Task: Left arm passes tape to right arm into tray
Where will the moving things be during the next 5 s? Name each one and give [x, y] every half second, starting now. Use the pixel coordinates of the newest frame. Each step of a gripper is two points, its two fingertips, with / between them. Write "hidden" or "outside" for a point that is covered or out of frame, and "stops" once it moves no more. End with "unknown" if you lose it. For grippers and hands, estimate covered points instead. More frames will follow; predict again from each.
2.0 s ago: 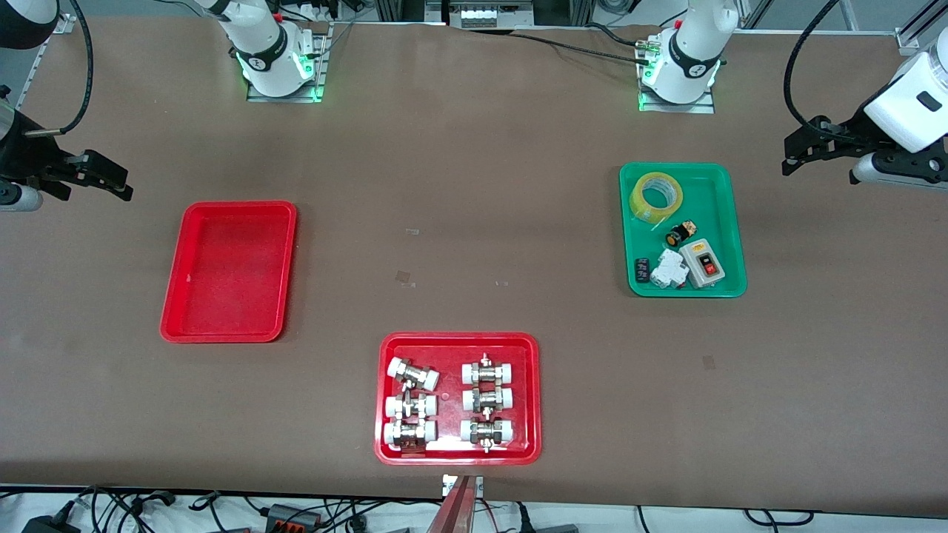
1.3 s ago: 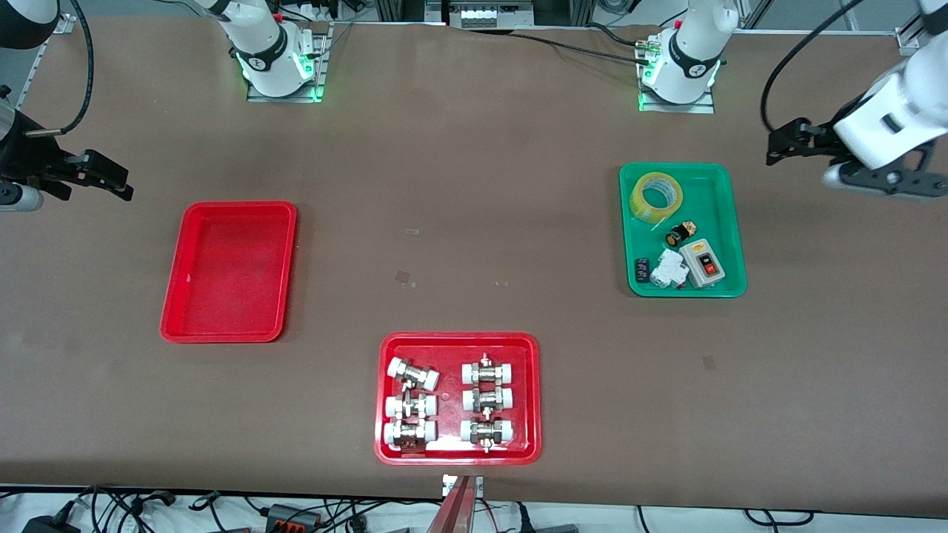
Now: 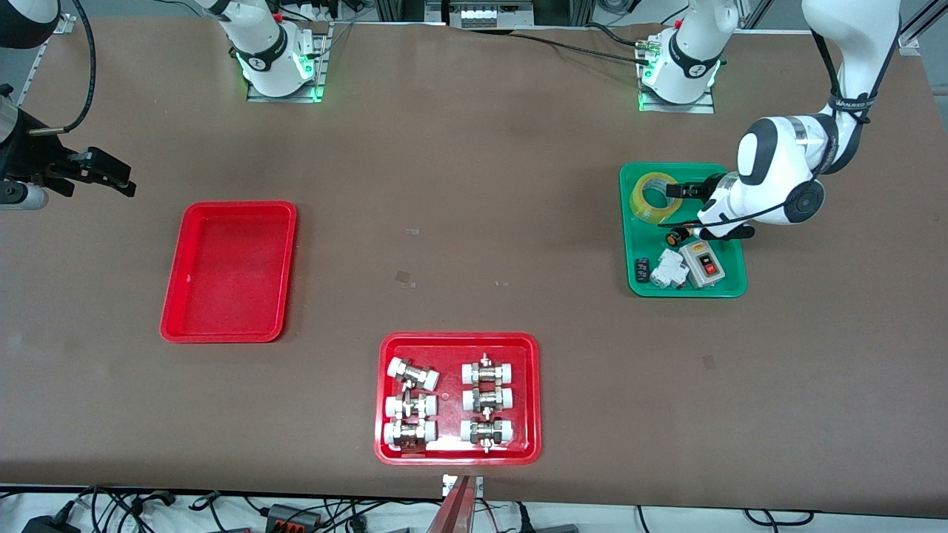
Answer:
yellow tape roll: [656, 197] [656, 197] [656, 197] [658, 198] [652, 201] [571, 181] [489, 161] [452, 155] [448, 161] stops
robot's left gripper: [667, 189]/[701, 187] [670, 187]/[687, 186] [671, 187]/[678, 187] [675, 190]/[682, 190] [684, 194]/[692, 194] [597, 174]/[604, 174] [505, 137]/[513, 138] [461, 141]/[468, 141] [461, 147]/[468, 146] [464, 148]/[472, 147] [470, 148]/[477, 147]
robot's right gripper: [66, 189]/[124, 190] [66, 189]/[124, 189] [66, 189]/[124, 189] [66, 189]/[124, 189] [66, 189]/[124, 189] [89, 193]/[143, 192] [197, 209]/[244, 199] [304, 189]/[345, 166] [357, 171]/[395, 143] [379, 186]/[413, 158] [389, 185]/[421, 154]

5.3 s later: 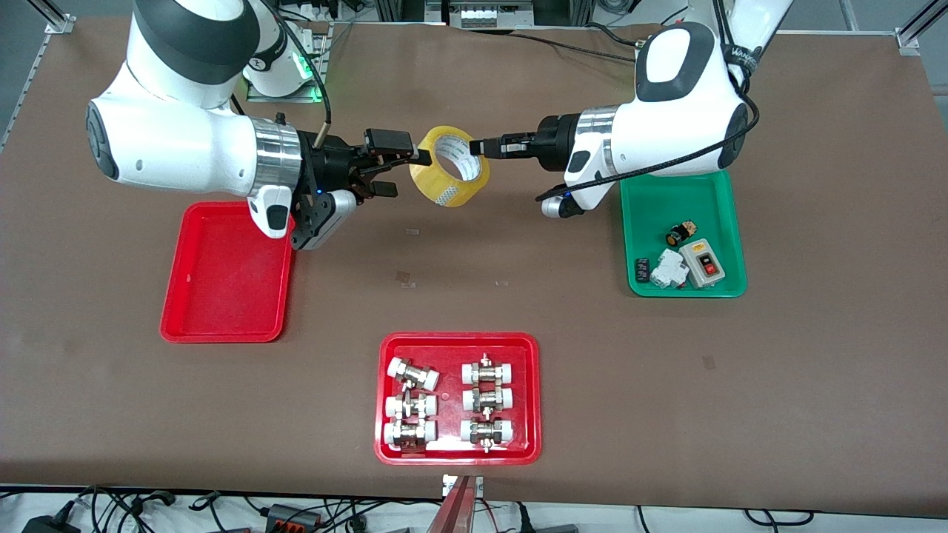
yellow tape roll: [449, 166] [449, 166] [449, 166] [449, 166] [449, 166] [449, 166] [449, 166] [367, 206] [285, 247] [234, 268] [230, 262]
robot's left gripper: [470, 148]/[477, 147] [470, 148]/[477, 147] [470, 148]/[477, 147] [470, 148]/[477, 147] [470, 148]/[478, 147] [469, 147]/[479, 146] [480, 152]/[514, 151] [594, 153]/[641, 154] [690, 166]/[741, 177] [775, 157]/[836, 163] [795, 174]/[859, 177]
robot's right gripper: [395, 188]/[428, 158] [412, 185]/[445, 154] [412, 187]/[446, 156] [413, 186]/[446, 156] [425, 180]/[444, 163] [425, 180]/[444, 163] [425, 181]/[443, 164] [391, 221]/[409, 211] [257, 276]/[267, 278] [196, 271]/[201, 271] [211, 269]/[214, 267]

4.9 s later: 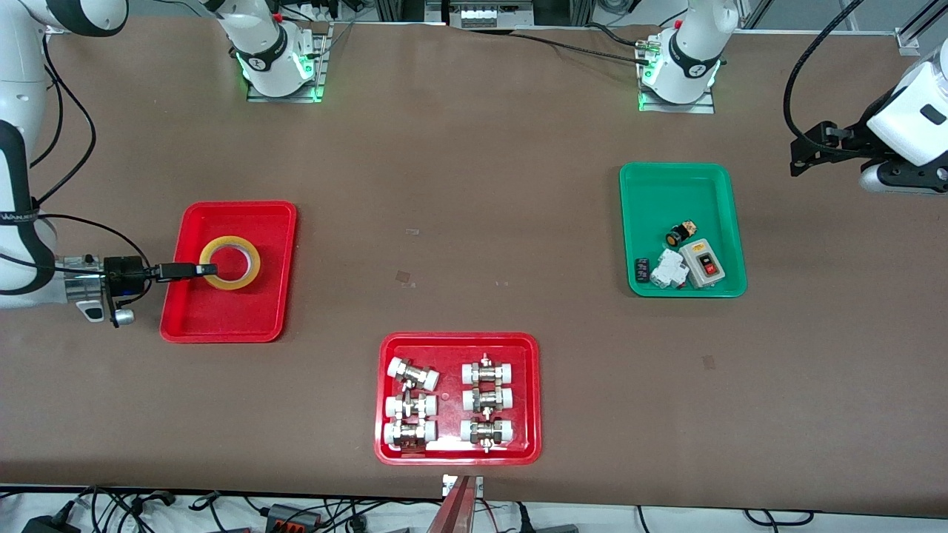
robot's right gripper: [209, 269]/[212, 267] [215, 271]/[218, 268] [215, 274]/[219, 270] [211, 277]/[222, 270] [185, 275]/[211, 268] [123, 261]/[169, 257] [71, 237]/[127, 234] [61, 240]/[116, 244] [36, 260]/[98, 264] [39, 248]/[100, 252] [56, 212]/[114, 215]

